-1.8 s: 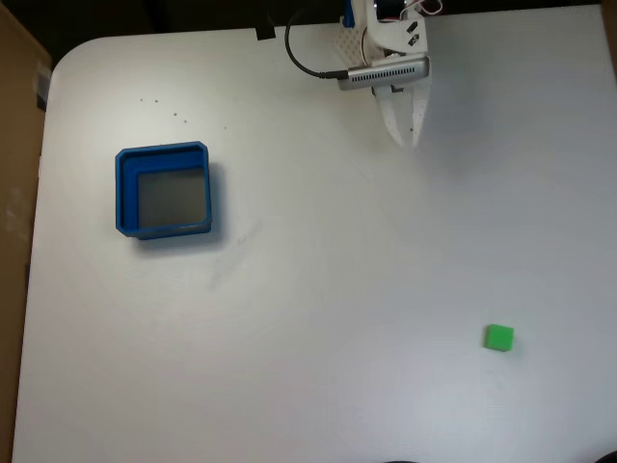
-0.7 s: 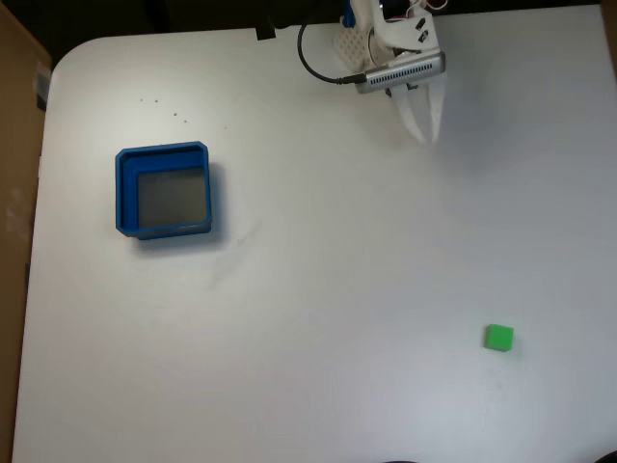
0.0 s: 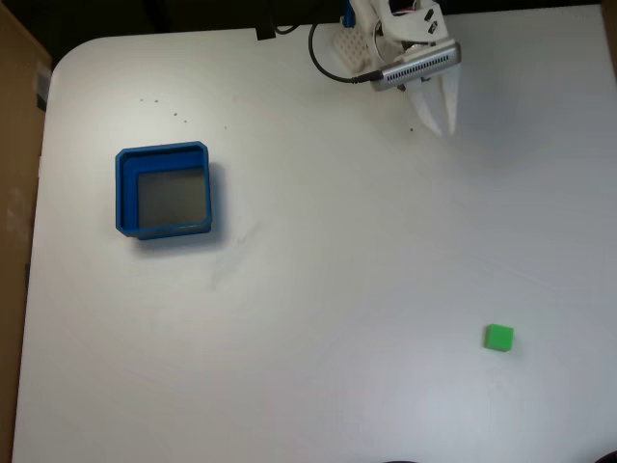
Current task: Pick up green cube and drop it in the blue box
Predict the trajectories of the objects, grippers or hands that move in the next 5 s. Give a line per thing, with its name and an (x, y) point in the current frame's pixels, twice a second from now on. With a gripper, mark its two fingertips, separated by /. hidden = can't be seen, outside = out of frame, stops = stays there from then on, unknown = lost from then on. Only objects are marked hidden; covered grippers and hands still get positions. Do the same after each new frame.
gripper: (451, 134)/(448, 135) (462, 129)/(459, 130) (471, 149)/(468, 150) (480, 177)/(477, 178) (493, 204)/(490, 205) (501, 232)/(498, 233) (500, 245)/(497, 246) (501, 256)/(499, 257) (496, 263)/(494, 264) (499, 279)/(496, 280) (513, 297)/(510, 298)

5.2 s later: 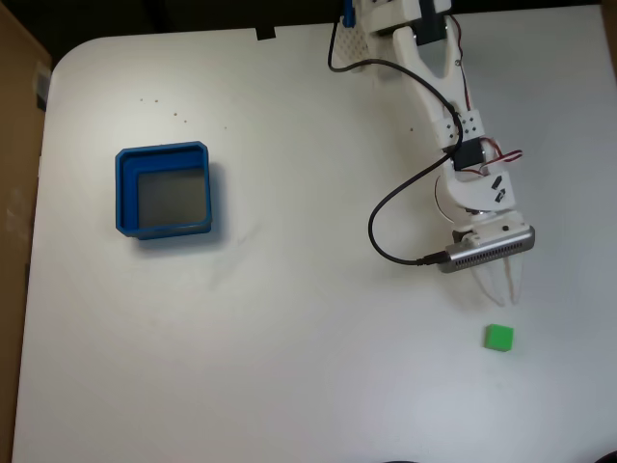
gripper: (515, 303)/(512, 304) (517, 305)/(514, 306) (493, 313)/(490, 314) (485, 314)/(482, 315) (485, 315)/(479, 316) (486, 316)/(468, 321) (515, 306)/(490, 315) (516, 306)/(490, 315) (509, 311)/(485, 320) (513, 320)/(488, 329) (513, 320)/(488, 329)

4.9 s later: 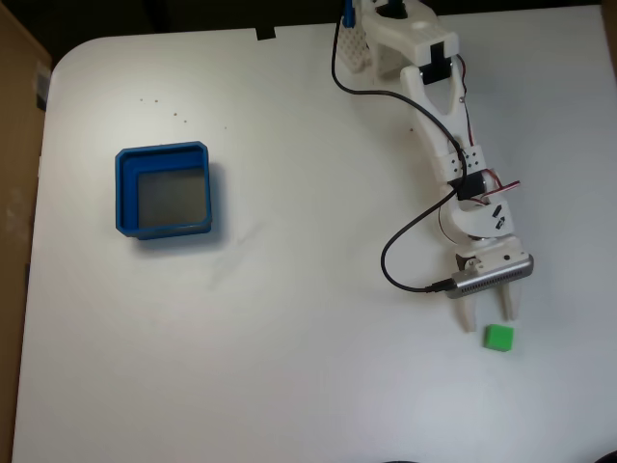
gripper: (513, 320)/(488, 329) (513, 320)/(488, 330) (512, 321)/(488, 330) (511, 320)/(486, 329) (508, 321)/(484, 330) (509, 322)/(484, 331) (508, 322)/(479, 333) (508, 321)/(472, 335) (517, 325)/(479, 340) stops

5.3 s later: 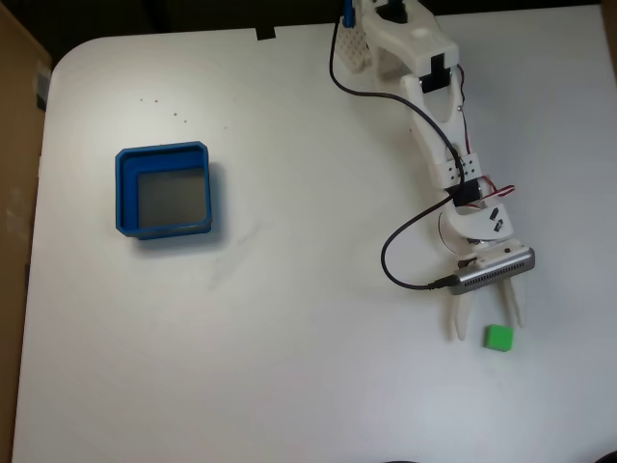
gripper: (521, 327)/(483, 342) (521, 327)/(483, 342) (519, 331)/(482, 345) (516, 330)/(479, 345) (518, 331)/(481, 346) (520, 335)/(483, 349) (516, 334)/(479, 348) (518, 334)/(481, 348) (519, 335)/(488, 347) (520, 335)/(500, 342) (519, 334)/(508, 339)

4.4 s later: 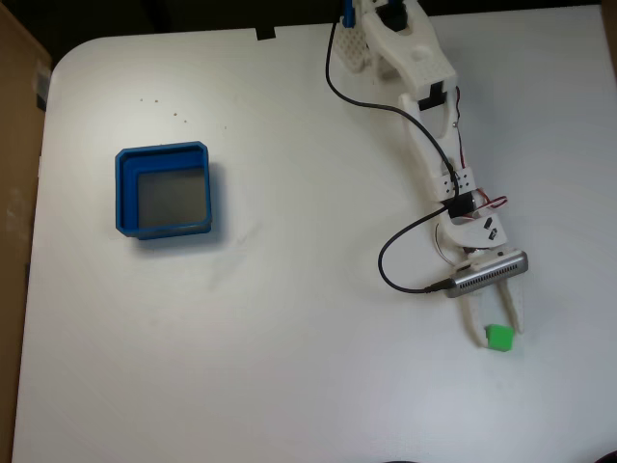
green cube: (500, 338) (504, 338) (507, 338) (510, 339) (506, 343) (501, 348) (492, 345) (478, 321) (423, 275) (372, 246) (283, 225)
gripper: (519, 335)/(498, 343) (519, 334)/(507, 339) (519, 334)/(508, 338) (519, 334)/(508, 338) (515, 337)/(503, 341) (511, 344)/(498, 348) (504, 346)/(491, 350) (492, 325)/(477, 328) (440, 278)/(424, 279) (389, 249)/(373, 249) (298, 233)/(282, 229)

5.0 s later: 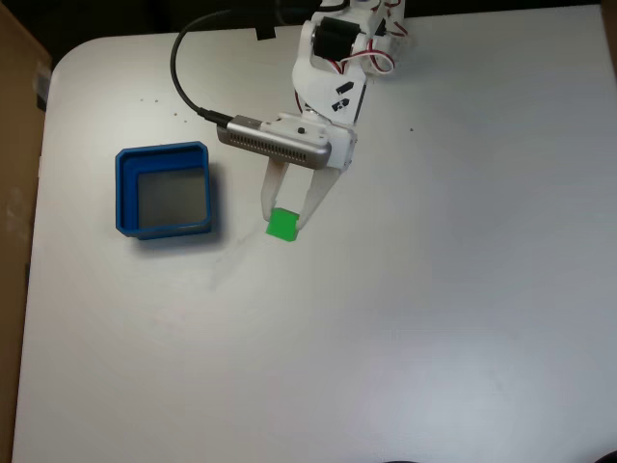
green cube: (283, 225) (239, 209) (195, 193) (158, 179) (154, 176) (159, 179) (159, 179) (159, 180) (172, 190) (191, 204) (191, 204)
gripper: (298, 233)/(282, 229) (228, 208)/(215, 201) (175, 177)/(163, 169) (156, 188)/(147, 179) (155, 187)/(147, 178) (157, 189)/(150, 180) (157, 189)/(150, 180) (157, 189)/(150, 180) (157, 189)/(150, 180) (157, 189)/(146, 176) (147, 162)/(134, 148)

